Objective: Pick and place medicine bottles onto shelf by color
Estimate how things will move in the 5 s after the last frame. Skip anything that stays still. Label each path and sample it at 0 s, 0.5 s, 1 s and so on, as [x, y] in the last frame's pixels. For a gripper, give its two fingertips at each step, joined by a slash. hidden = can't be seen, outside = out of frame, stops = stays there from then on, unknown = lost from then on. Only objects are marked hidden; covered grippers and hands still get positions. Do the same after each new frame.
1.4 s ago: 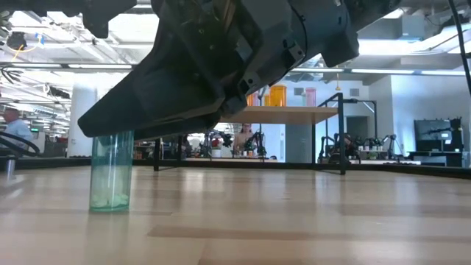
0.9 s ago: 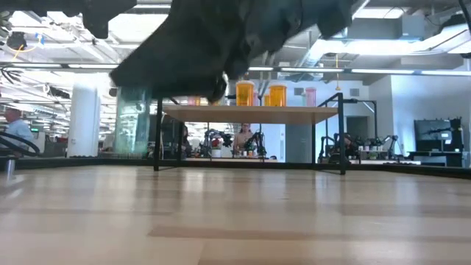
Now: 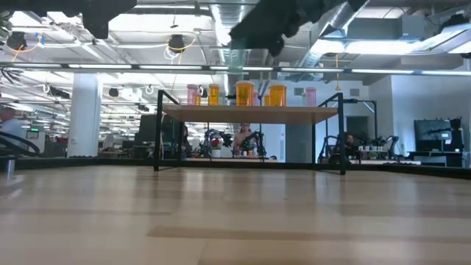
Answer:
green translucent medicine bottle: [237, 55] [260, 60] [282, 66] [295, 77] [301, 93] stops
robot's left gripper: [136, 1]/outside [136, 2]/outside [136, 1]/outside [136, 2]/outside [137, 3]/outside [137, 3]/outside [137, 3]/outside [135, 1]/outside outside [106, 10]/[106, 9] [97, 17]/[97, 17]
robot's right gripper: [227, 35]/[227, 45] [272, 51]/[274, 58] [283, 52]/[285, 57] [291, 63]/[293, 67] [298, 79]/[301, 83] [291, 88]/[294, 91] [290, 84]/[296, 90] [312, 43]/[315, 53] [337, 8]/[336, 15] [347, 42]/[347, 43] [359, 54]/[359, 54]

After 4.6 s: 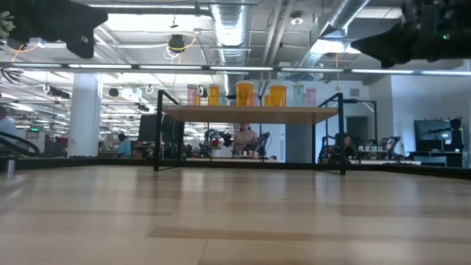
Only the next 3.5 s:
robot's left gripper: [107, 16]/[106, 15] [95, 25]/[95, 25] [93, 45]/[93, 45] stops
robot's right gripper: [350, 44]/[350, 44] [359, 56]/[359, 56] [358, 71]/[358, 72] [359, 84]/[358, 85] stops

